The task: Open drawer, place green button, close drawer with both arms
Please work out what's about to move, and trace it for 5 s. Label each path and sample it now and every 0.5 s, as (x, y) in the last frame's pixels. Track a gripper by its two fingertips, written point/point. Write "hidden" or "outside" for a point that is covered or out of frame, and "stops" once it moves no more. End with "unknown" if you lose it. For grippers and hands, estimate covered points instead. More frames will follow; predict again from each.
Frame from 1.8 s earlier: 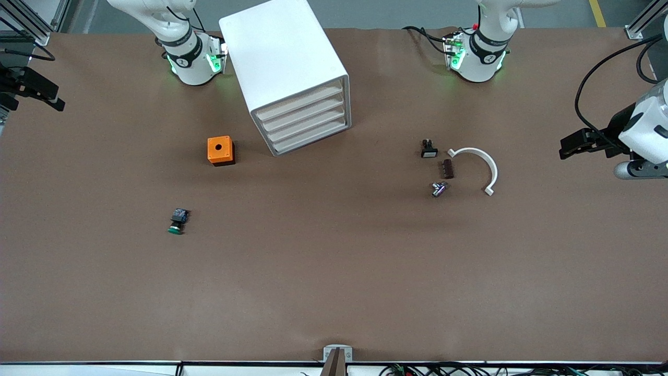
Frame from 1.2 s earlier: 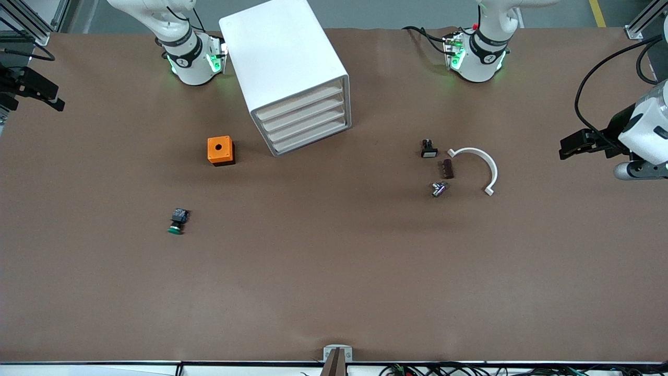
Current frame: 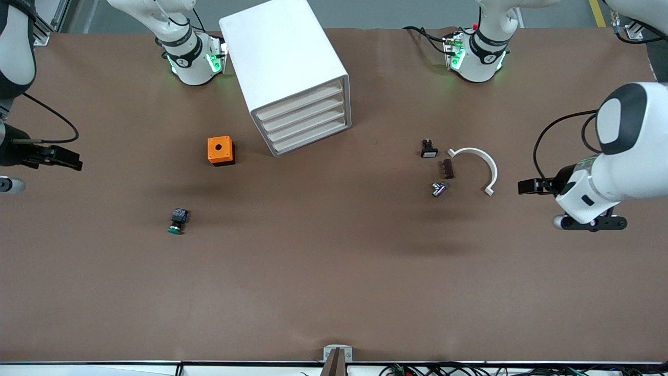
robot's left gripper: (520, 191)/(556, 190) (476, 209)/(509, 203) (434, 212)/(463, 201) (396, 196)/(422, 180) (368, 185)/(385, 161) (356, 178)/(363, 151) (348, 155)/(347, 134) (339, 132)/(338, 120) (336, 120)/(335, 109) (335, 117)/(334, 107) (331, 112)/(331, 103)
robot's right gripper: (39, 165)/(79, 167) (77, 192)/(111, 194) (110, 197)/(139, 205) (144, 212)/(171, 218) (151, 218)/(177, 225) (155, 218)/(180, 224) (158, 217)/(183, 224) (163, 214)/(188, 221) (167, 213)/(191, 220) (174, 215)/(187, 219) (175, 215)/(186, 219)

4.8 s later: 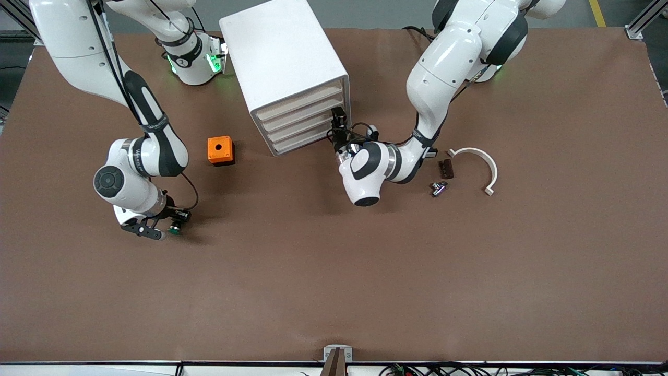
green push button: (178, 220) (178, 220) (178, 220) (178, 220) (175, 220) (165, 217) (158, 214) (168, 202) (203, 183) (249, 158) (278, 144)
white drawer: (296, 106) (298, 108) (299, 112) (306, 126) (314, 145) stops
robot's left gripper: (332, 114)/(332, 104) (330, 111)/(330, 106) (333, 122)/(333, 119) (340, 143)/(340, 140) (349, 157)/(349, 154) (348, 169)/(349, 154) (348, 178)/(353, 155) (358, 190)/(369, 165) (365, 203)/(382, 179) (370, 227)/(389, 206) (364, 238)/(385, 219)
robot's right gripper: (175, 215)/(186, 219) (175, 215)/(186, 219) (175, 216)/(186, 219) (175, 214)/(185, 217) (174, 212)/(185, 216) (163, 208)/(175, 212) (158, 204)/(170, 208) (161, 193)/(173, 199) (206, 169)/(218, 177) (255, 144)/(266, 154) (286, 134)/(294, 145)

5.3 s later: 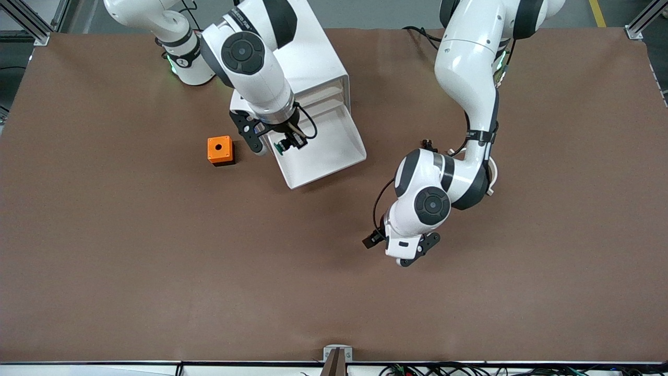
green push button: (287, 143) (293, 142) (300, 144) (306, 147) (311, 150) (315, 155) (318, 157) (318, 160) stops
robot's right gripper: (293, 133)/(301, 144) (301, 127)/(309, 138) (304, 135)/(311, 146) (312, 138)/(319, 149) (317, 140)/(323, 151) (320, 144)/(326, 155) (324, 146)/(330, 156) (322, 149)/(328, 159) (321, 153)/(327, 164) stops

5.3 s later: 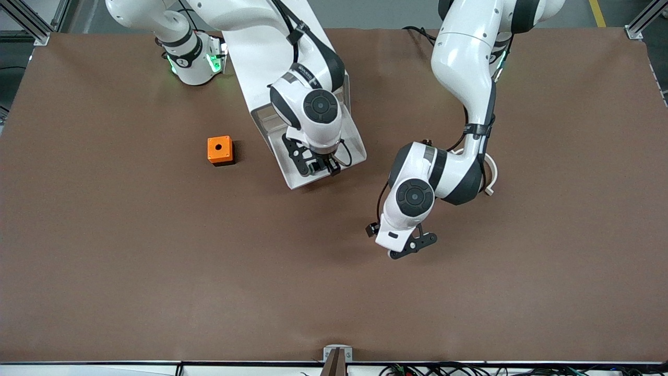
green push button: (318, 164) (318, 164) (318, 164) (318, 164) (318, 164) (316, 160) (311, 153) hidden hidden hidden hidden
white drawer: (314, 145) (314, 145) (314, 145) (314, 145) (314, 145) (312, 141) (308, 132) (302, 120) (297, 107) stops
robot's left gripper: (376, 231)/(403, 219) (375, 230)/(402, 219) (349, 212)/(377, 204) (332, 197)/(359, 191) (321, 187)/(348, 182) (315, 180)/(342, 176) (305, 170)/(332, 166) (292, 153)/(319, 150) (285, 140)/(311, 138) (285, 140)/(311, 138) (291, 155)/(317, 150)
robot's right gripper: (319, 149)/(330, 168) (276, 137)/(300, 162) (182, 178)/(217, 190) (73, 142)/(115, 144) (42, 117)/(89, 114) (46, 110)/(90, 106) (25, 117)/(70, 115) (23, 103)/(66, 101) (1, 95)/(44, 96) (8, 94)/(53, 93) (9, 99)/(56, 97)

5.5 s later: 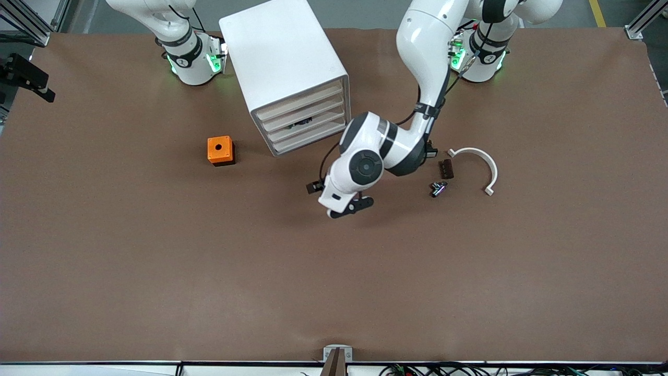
robot's left gripper: (316, 189)/(342, 180) (368, 227)/(393, 213) (403, 245)/(427, 228) (424, 243)/(451, 228) (493, 201)/(525, 196) (550, 149)/(584, 149) (545, 142)/(582, 144) (560, 150)/(599, 153) (562, 168)/(604, 171) (564, 168)/(608, 171) (559, 170)/(602, 173)

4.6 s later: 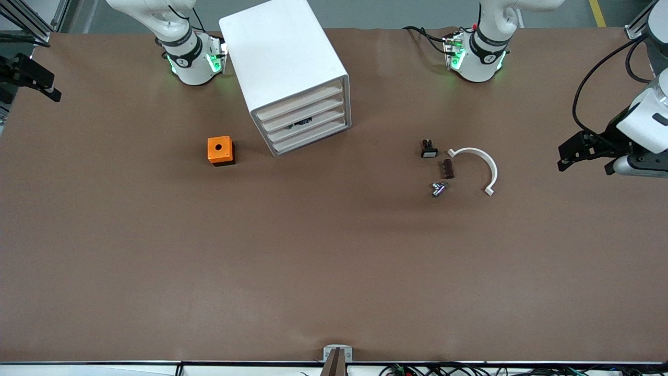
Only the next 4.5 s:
robot's left gripper: (561, 169)/(605, 172) (560, 170)/(603, 173) (553, 171)/(596, 174) (550, 171)/(593, 175) (556, 164)/(599, 167) (565, 158)/(609, 160) (565, 159)/(610, 160) (564, 155)/(609, 157) stops

